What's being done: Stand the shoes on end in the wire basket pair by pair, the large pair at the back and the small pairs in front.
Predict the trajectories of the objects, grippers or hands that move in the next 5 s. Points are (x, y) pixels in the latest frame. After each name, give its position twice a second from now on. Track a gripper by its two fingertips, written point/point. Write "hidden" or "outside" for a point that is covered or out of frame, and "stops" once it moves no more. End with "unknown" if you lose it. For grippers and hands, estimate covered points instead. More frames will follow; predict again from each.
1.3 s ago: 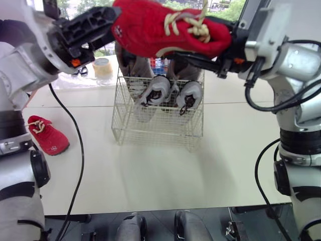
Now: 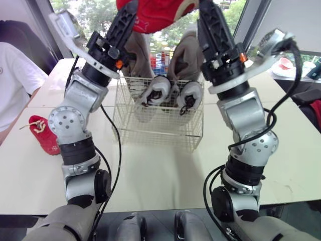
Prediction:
small red shoe with yellow laces: (161, 7) (164, 12) (167, 17) (185, 10) (200, 58) (198, 104) (190, 119) (192, 118) (194, 121) (195, 122) (191, 119)
left gripper: (136, 1)/(131, 13) (138, 9)/(131, 18) (140, 17)/(131, 23) (146, 62)/(133, 61) (146, 104)/(128, 100) (142, 115)/(123, 110) (138, 113)/(120, 109) outside outside (23, 129)/(32, 121) (46, 128)/(35, 123)
right gripper: (202, 0)/(197, 10) (208, 0)/(203, 5) (215, 0)/(209, 1) outside (212, 77)/(221, 57) (205, 90)/(213, 67) (193, 113)/(201, 85) (200, 109)/(200, 80) (202, 131)/(189, 97) (203, 138)/(191, 105) (204, 139)/(196, 106)

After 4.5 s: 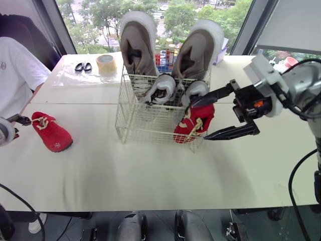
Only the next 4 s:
small red shoe with yellow laces: (50, 135) (46, 135) (62, 34) (98, 62) (134, 89) (135, 101) (136, 107) (137, 115) (136, 116)
left gripper: (23, 129)/(32, 121) (46, 128)/(35, 123) (59, 52)/(41, 23) (93, 69)/(81, 52) (127, 86)/(120, 82) (128, 100)/(122, 96) (131, 110)/(118, 104) (125, 125)/(107, 114) (104, 146)/(92, 134)
right gripper: (203, 138)/(191, 105) (204, 139)/(196, 106) (206, 118)/(207, 92) (205, 114)/(206, 89) (204, 109)/(206, 86) (205, 107)/(206, 85) (205, 111)/(208, 88) (214, 117)/(216, 96) (233, 133)/(236, 116)

